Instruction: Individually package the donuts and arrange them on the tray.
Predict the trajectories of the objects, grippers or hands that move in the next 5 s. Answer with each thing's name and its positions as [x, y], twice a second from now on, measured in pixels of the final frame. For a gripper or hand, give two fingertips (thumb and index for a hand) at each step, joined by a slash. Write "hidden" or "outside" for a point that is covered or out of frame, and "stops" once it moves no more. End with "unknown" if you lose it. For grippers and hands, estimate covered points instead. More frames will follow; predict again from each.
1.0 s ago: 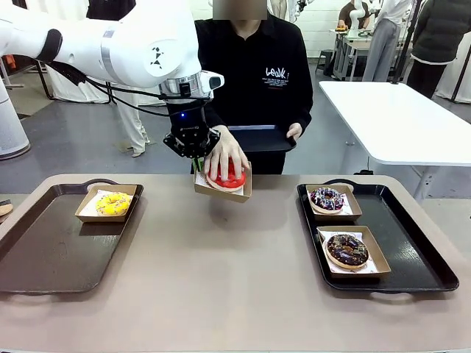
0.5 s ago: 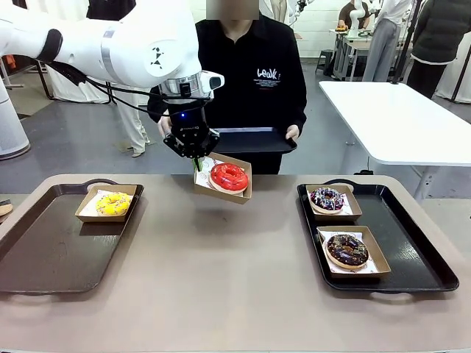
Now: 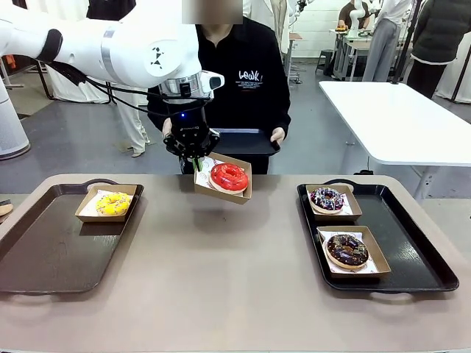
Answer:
red glazed donut: [229, 179] [189, 172] [122, 189] [70, 215] [55, 220] [56, 220] [62, 227] [69, 241] [68, 247] stops
paper-lined cardboard box: [223, 178] [182, 171] [113, 188] [60, 212] [45, 217] [46, 217] [52, 223] [61, 238] [61, 244] stops
small black tray: [224, 142] [220, 141] [222, 141] [246, 136] [282, 127] [315, 119] [341, 116] [369, 120] [385, 127] [397, 132] [401, 133]
hand on the left: [171, 132]/[167, 141] [171, 135]/[164, 141] [175, 136]/[165, 143] [201, 134]/[194, 145] [243, 126]/[239, 139] [288, 122]/[286, 133] [332, 124]/[330, 132] [377, 136]/[373, 140] [401, 143]/[395, 147] [416, 145]/[411, 151] [420, 144]/[418, 150]
hand on the right: [271, 140]/[277, 146] [267, 140]/[273, 145] [269, 138]/[275, 143] [289, 130]/[295, 135] [312, 118]/[322, 122] [325, 107]/[340, 109] [333, 103]/[348, 102] [345, 106]/[356, 106] [355, 112]/[364, 113] [369, 116]/[377, 117] [372, 118]/[380, 118]
robot's left gripper: [199, 168]/[199, 168] [179, 159]/[179, 159] [84, 175]/[84, 175] [26, 206]/[25, 206] [19, 210]/[19, 210] [17, 208]/[17, 208] [28, 218]/[28, 218] [40, 229]/[39, 229] [39, 236]/[39, 236] [53, 231]/[25, 229] [46, 215]/[12, 216]

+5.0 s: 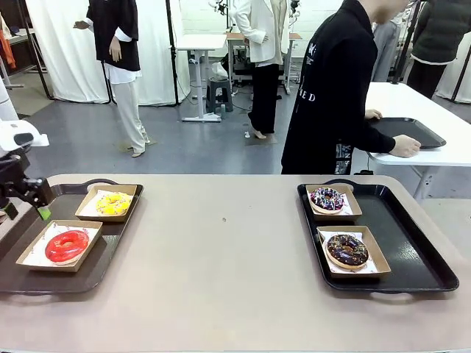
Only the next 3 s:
robot's left gripper: [46, 215]/[12, 216] [21, 184]/outside outside outside outside outside outside

